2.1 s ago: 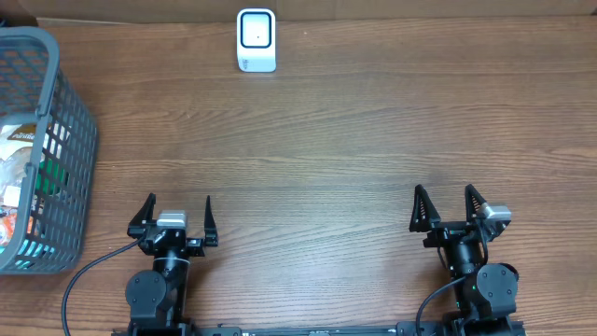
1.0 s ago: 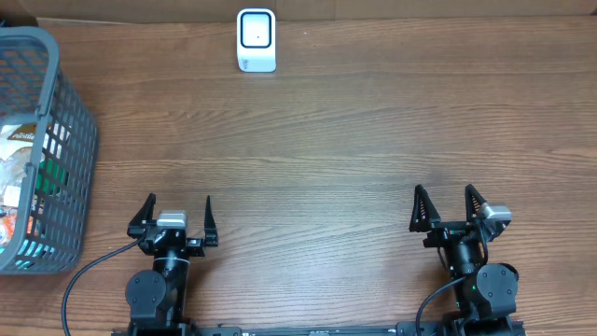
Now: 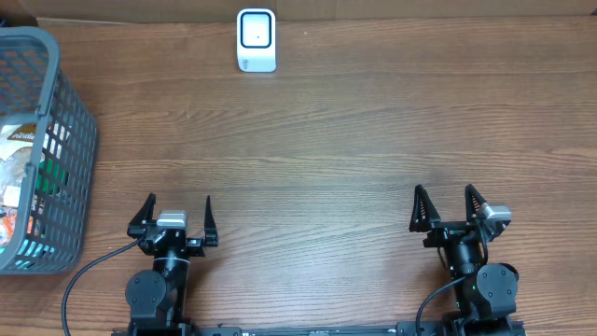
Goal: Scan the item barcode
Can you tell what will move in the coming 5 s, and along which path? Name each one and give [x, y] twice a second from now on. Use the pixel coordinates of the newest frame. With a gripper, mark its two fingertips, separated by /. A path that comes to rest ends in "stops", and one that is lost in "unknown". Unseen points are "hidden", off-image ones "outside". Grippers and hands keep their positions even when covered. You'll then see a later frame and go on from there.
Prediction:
robot's left gripper: [154, 195]/[206, 198] [154, 195]/[206, 198] [154, 195]/[206, 198] [154, 195]/[206, 198] [154, 195]/[206, 198] [154, 195]/[206, 198] [156, 195]/[207, 198] [153, 194]/[205, 196] [149, 176]/[203, 179] [137, 128]/[196, 129] [144, 86]/[199, 83]

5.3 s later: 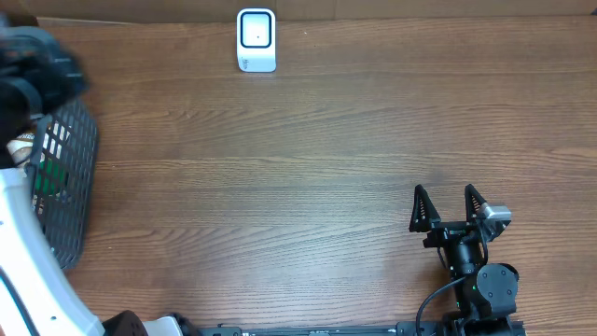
green-lidded jar: [49, 178] [49, 178] [49, 178] [49, 178] [49, 178] [49, 178] [49, 179] [48, 180] [47, 182] [44, 181] [34, 174]
robot's left gripper: [18, 97]/[68, 62] outside/[2, 127] [6, 194]/[35, 152] [20, 207]/[50, 167] [19, 195]/[49, 157] [31, 191]/[62, 155] [32, 196]/[64, 160] [25, 199]/[60, 162] [22, 202]/[58, 166] [30, 203]/[62, 169] [38, 195]/[59, 173]

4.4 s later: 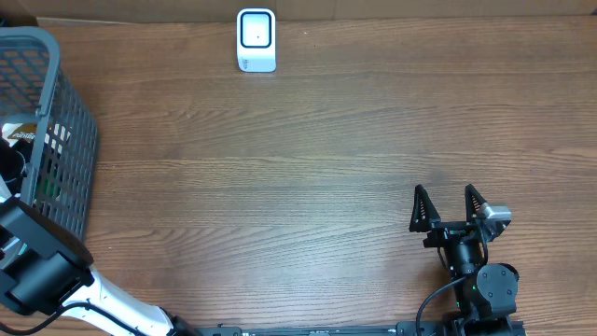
green-lidded jar: [47, 183] [36, 175] [25, 167] [8, 115] [83, 57] [193, 73] [271, 126] [288, 152] [298, 164] stops
robot's left gripper: [26, 201]/[59, 167] [38, 195]/[59, 173] [34, 190]/[56, 167] outside [37, 53]/[71, 32] [201, 82]/[236, 77] [256, 116]/[285, 115] [280, 153]/[306, 154] [282, 158]/[312, 159] [275, 118]/[320, 119] [101, 75]/[157, 47]

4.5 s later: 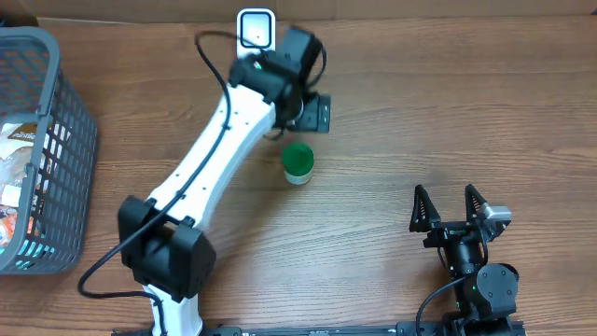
small orange packet: [15, 225] [15, 225] [15, 225] [15, 225] [15, 225] [15, 225] hidden [9, 206] hidden hidden hidden
robot's left gripper: [275, 118]/[320, 119] [101, 75]/[157, 47] outside outside/[0, 186] [3, 237]/[30, 210] [5, 233]/[31, 212] [26, 224]/[26, 224] [5, 202]/[5, 201] [7, 187]/[7, 187] [18, 66]/[18, 66] [163, 56]/[163, 56]

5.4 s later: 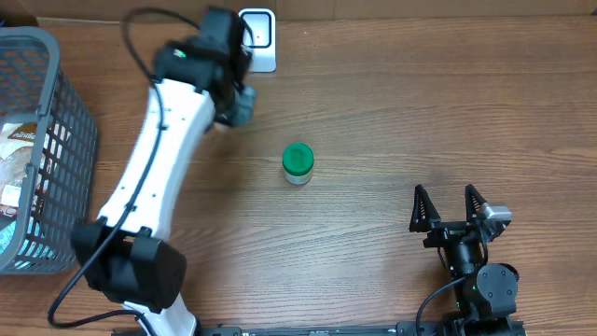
small orange packet: [224, 116] [244, 147] [265, 179] stops
teal pouch: [19, 241] [19, 241] [19, 241] [19, 241] hidden [19, 241] [19, 241] [19, 241] [19, 241] [12, 227] [0, 203]
robot's left gripper: [233, 114]/[233, 114] [270, 169]/[270, 169] [263, 167]/[281, 175] [250, 94]/[284, 106] [47, 61]/[104, 43] outside outside/[16, 209] [18, 257]/[41, 226] [25, 251]/[37, 236] [36, 243]/[37, 242] outside

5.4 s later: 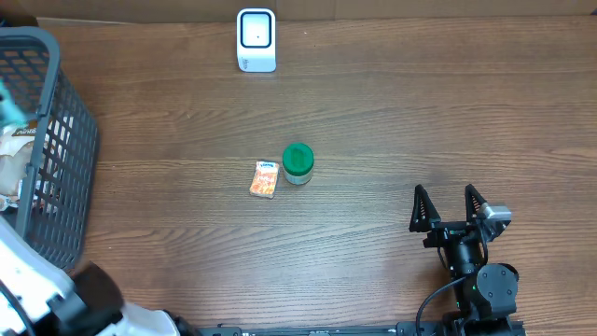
teal pouch: [5, 105] [145, 79] [208, 145] [230, 174] [236, 178] stops
robot's left gripper: outside [154, 88]/[155, 87] [218, 147]/[218, 147] [236, 173]/[237, 173] [232, 176]/[249, 173] [230, 131]/[245, 128] [73, 82]/[99, 65] outside outside/[6, 213] outside/[15, 231] outside/[5, 238]

